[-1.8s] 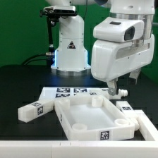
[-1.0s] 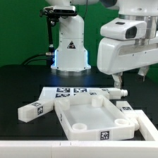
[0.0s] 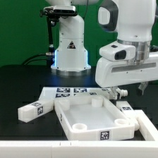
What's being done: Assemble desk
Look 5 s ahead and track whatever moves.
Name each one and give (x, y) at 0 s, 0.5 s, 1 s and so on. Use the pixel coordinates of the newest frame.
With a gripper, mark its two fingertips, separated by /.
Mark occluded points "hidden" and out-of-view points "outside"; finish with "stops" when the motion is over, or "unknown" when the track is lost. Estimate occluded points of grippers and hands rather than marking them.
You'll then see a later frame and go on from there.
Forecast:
white desk top: (93, 117) (92, 117) (92, 118) (91, 118) (91, 118) (91, 118) (86, 118) (81, 118) stops
gripper: (119, 98)/(138, 94) (118, 101)/(137, 97) (116, 102)/(136, 98) (122, 103)/(141, 99) (122, 104)/(141, 99) (119, 107)/(137, 102) (122, 107)/(132, 105) (127, 105)/(128, 105) (124, 101)/(127, 101) (112, 101)/(133, 98) (114, 101)/(139, 100)

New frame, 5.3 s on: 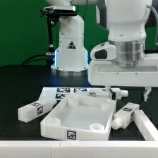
white desk leg: (126, 116) (126, 116) (126, 116) (126, 116) (125, 111) (121, 94) (111, 89) (89, 75) (66, 71) (49, 64) (35, 59)
gripper: (115, 100)/(140, 100) (124, 103)/(148, 105) (122, 106)/(146, 108) (128, 107)/(142, 109) (130, 103)/(140, 105) (118, 84)/(129, 84) (114, 78)/(125, 78) (90, 68)/(100, 68) (71, 66)/(81, 66) (52, 61)/(62, 60) (30, 55)/(40, 53)

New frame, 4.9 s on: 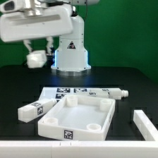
white desk leg: (37, 59) (26, 59) (15, 60) (17, 61) (9, 62) (8, 69) (6, 89) (5, 95) (9, 97) (11, 99) (11, 103)
gripper: (37, 56)/(47, 54) (23, 55)/(33, 54) (13, 56)/(23, 55) (15, 57)/(25, 56) (8, 56)/(19, 55) (0, 65)/(12, 62) (1, 81)/(12, 80) (0, 85)/(11, 85) (5, 89)/(14, 90) (8, 89)/(21, 89) (12, 88)/(33, 89)

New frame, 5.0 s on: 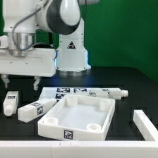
white desk top: (78, 117) (78, 117) (78, 117) (78, 117) (78, 117) (78, 117) (80, 118) (86, 120) (89, 121) (89, 121) (82, 124)
gripper: (12, 88)/(33, 89) (25, 88)/(48, 87) (35, 91)/(59, 90) (41, 99)/(67, 100) (50, 109)/(75, 111) (51, 112)/(75, 114) (55, 114)/(75, 115) (62, 114)/(65, 114) (65, 113)/(67, 113) (68, 112)/(69, 113) (69, 112)/(69, 113)

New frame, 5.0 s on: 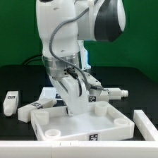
white desk top: (82, 124) (98, 127) stops
gripper: (69, 112)/(69, 113) (91, 114)/(91, 115) (93, 115)/(93, 116) (97, 101)/(106, 112) (98, 95)/(115, 104) (103, 91)/(128, 92) (102, 93)/(126, 91) (99, 95)/(117, 90) (98, 97)/(107, 91) (94, 98)/(101, 92) (89, 100)/(98, 93)

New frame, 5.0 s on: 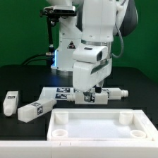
white desk leg: (88, 98) (85, 101) (85, 101) (85, 101) (85, 101) (85, 101) (85, 101) (84, 100) (82, 100) stops
gripper: (89, 100)/(98, 93) (85, 103)/(95, 96) (91, 102)/(99, 96) (102, 99)/(101, 92) (96, 106)/(98, 98) (92, 105)/(94, 101) (88, 104)/(94, 102) (80, 103)/(88, 101) (74, 103)/(90, 101) (78, 100)/(100, 97) (72, 98)/(95, 97)

